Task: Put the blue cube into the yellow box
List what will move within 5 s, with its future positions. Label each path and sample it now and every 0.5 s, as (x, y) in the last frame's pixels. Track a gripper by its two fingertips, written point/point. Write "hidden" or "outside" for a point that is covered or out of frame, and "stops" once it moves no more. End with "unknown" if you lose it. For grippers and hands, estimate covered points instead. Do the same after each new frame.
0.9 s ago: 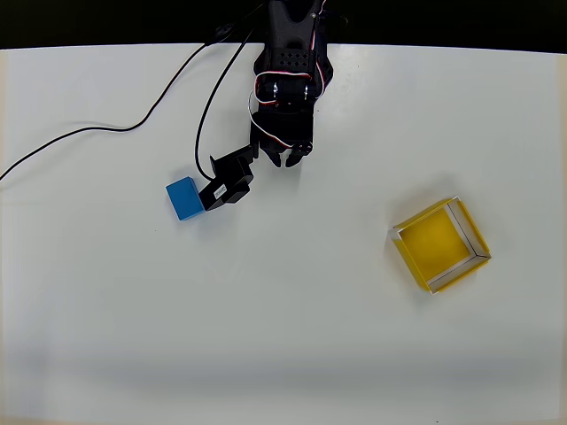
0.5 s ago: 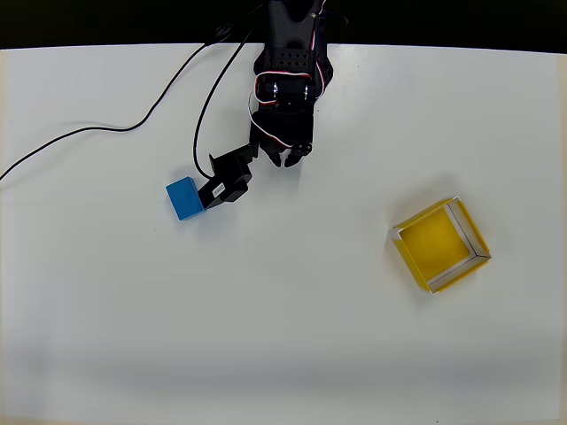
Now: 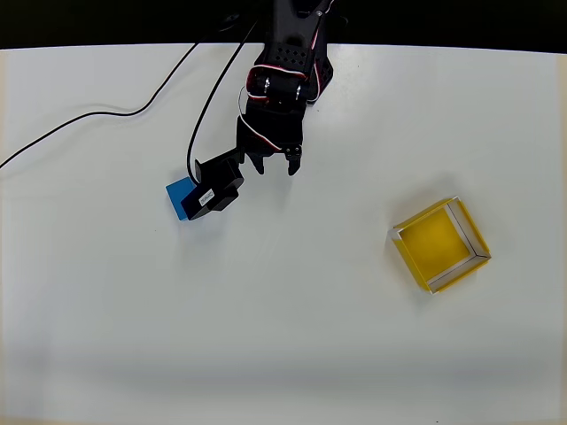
blue cube: (186, 198) (186, 198) (186, 198) (186, 198) (186, 198) (186, 198) (189, 198) (196, 198) (215, 218) (297, 262) (379, 280)
black robot gripper: (262, 174)/(291, 175) (230, 178)/(265, 179) (198, 181)/(240, 182) (167, 184)/(215, 186) (164, 191)/(210, 194) (167, 206)/(210, 210) (171, 207)/(215, 209) (178, 210)/(216, 212) (197, 231)/(230, 235) (283, 282)/(317, 277) (371, 304)/(404, 290)

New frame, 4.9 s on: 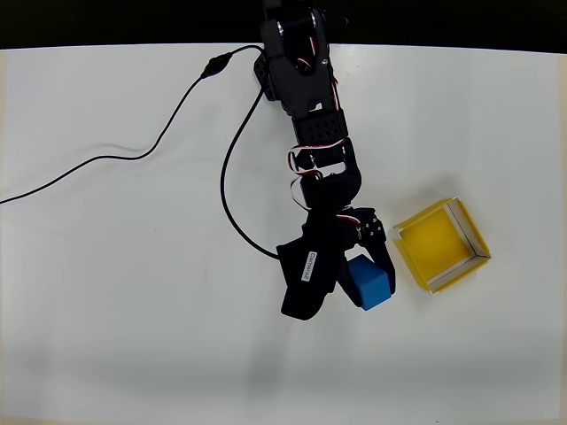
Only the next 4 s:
blue cube: (368, 282) (425, 272) (461, 263) (452, 254) (434, 247) stops
black robot gripper: (359, 306)/(392, 293) (421, 295)/(450, 276) (460, 286)/(486, 263) (462, 279)/(490, 254) (436, 270)/(462, 247) (372, 256)/(389, 243) (308, 243)/(316, 240) (292, 200)/(300, 199) (279, 166)/(287, 166)

